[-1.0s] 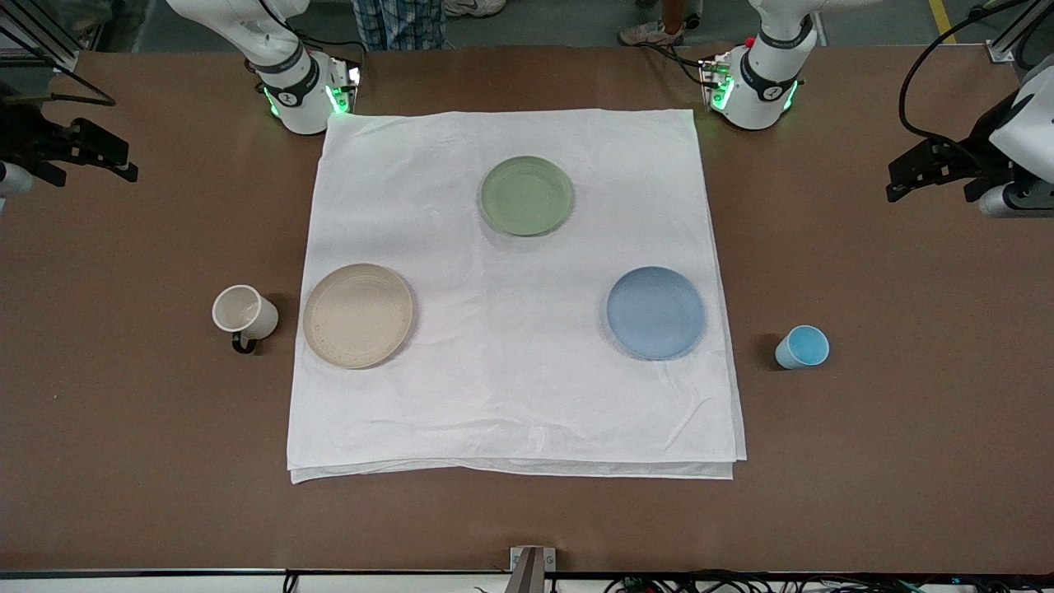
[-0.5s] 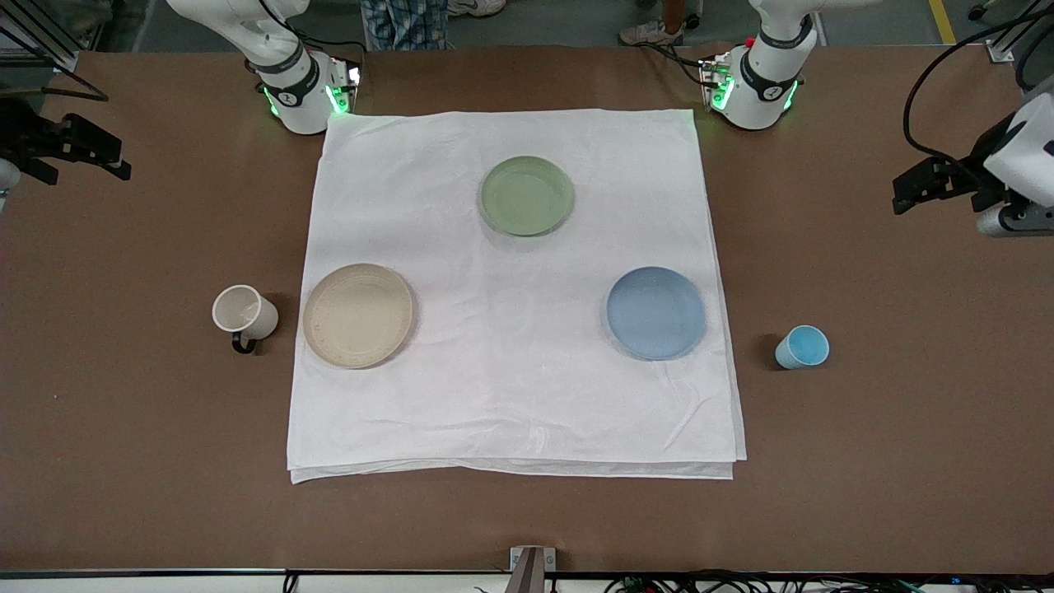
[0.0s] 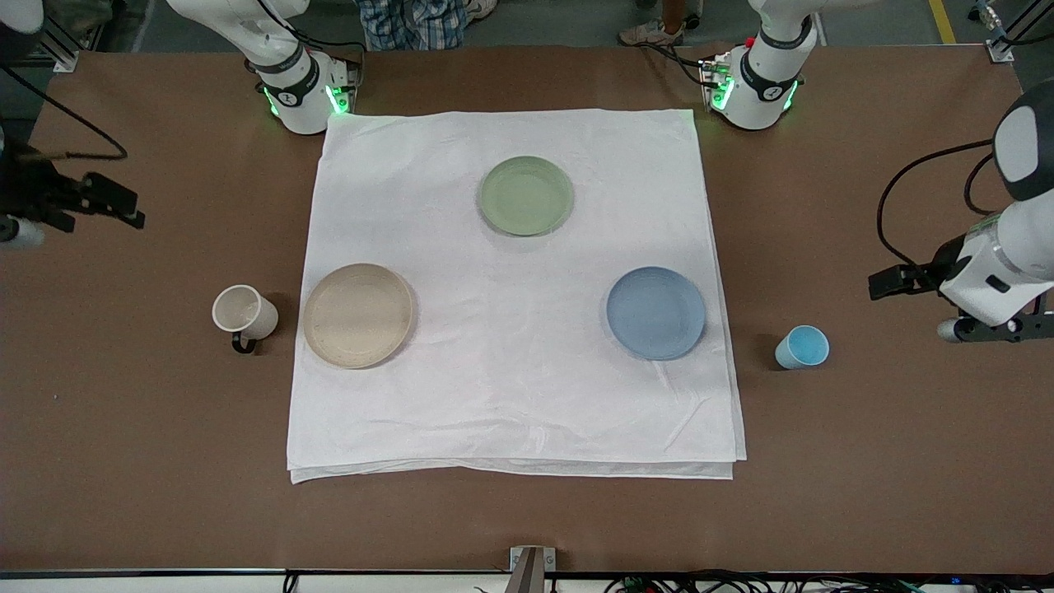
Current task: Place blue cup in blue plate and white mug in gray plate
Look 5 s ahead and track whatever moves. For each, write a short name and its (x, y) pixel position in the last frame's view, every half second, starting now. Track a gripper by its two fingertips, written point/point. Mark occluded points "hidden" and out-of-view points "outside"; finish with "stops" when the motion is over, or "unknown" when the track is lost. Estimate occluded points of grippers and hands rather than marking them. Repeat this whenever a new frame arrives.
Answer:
white mug with black handle: (245, 315) (245, 315) (245, 315) (245, 315) (253, 308) (329, 291) (348, 295) stops
blue cup: (802, 346) (802, 346) (802, 346) (802, 346) (749, 320) (672, 304) (657, 306) stops
robot's left gripper: (873, 296)/(933, 293) (830, 339)/(879, 336) (808, 351)/(840, 348) (813, 349)/(819, 348) (763, 322)/(764, 322) (680, 300)/(681, 300) (669, 312)/(690, 305) (762, 345)/(811, 330) (861, 326)/(920, 314) (948, 265)/(1021, 256) (943, 203)/(1018, 196)
robot's right gripper: (78, 230)/(142, 226) (142, 336)/(194, 336) (200, 344)/(242, 343) (226, 339)/(251, 339) (243, 334)/(252, 335) (325, 314)/(334, 315) (331, 317)/(349, 320) (257, 313)/(305, 317) (125, 287)/(179, 287) (95, 275)/(154, 274) (110, 263)/(169, 260)

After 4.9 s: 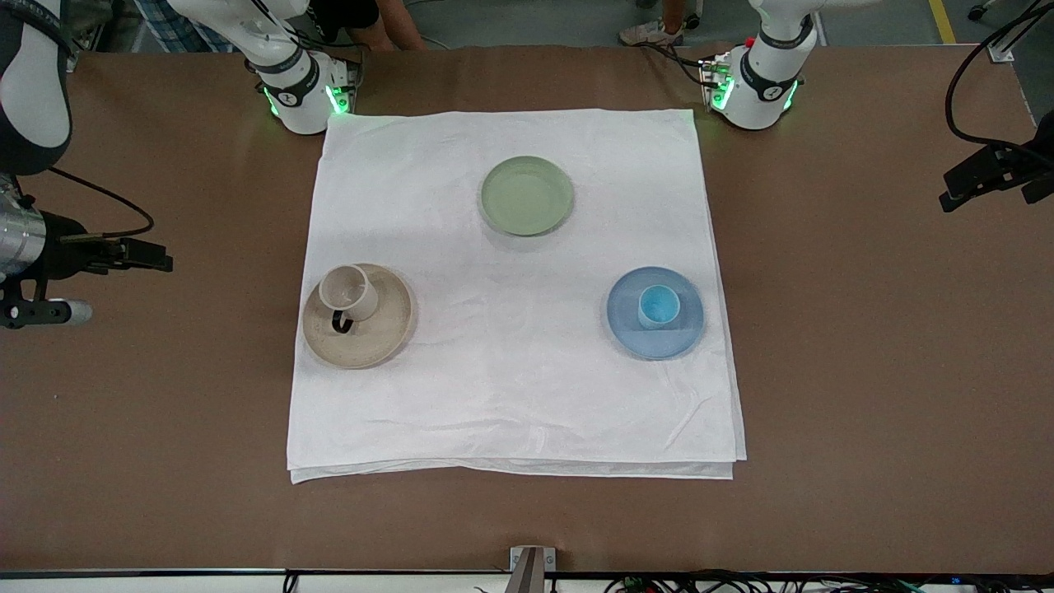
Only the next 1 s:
robot's left gripper: (946, 206)/(1021, 199) (929, 199)/(1001, 194) (909, 197)/(981, 194)
robot's right gripper: (110, 267)/(169, 264) (107, 225)/(167, 220) (76, 186)/(141, 181)

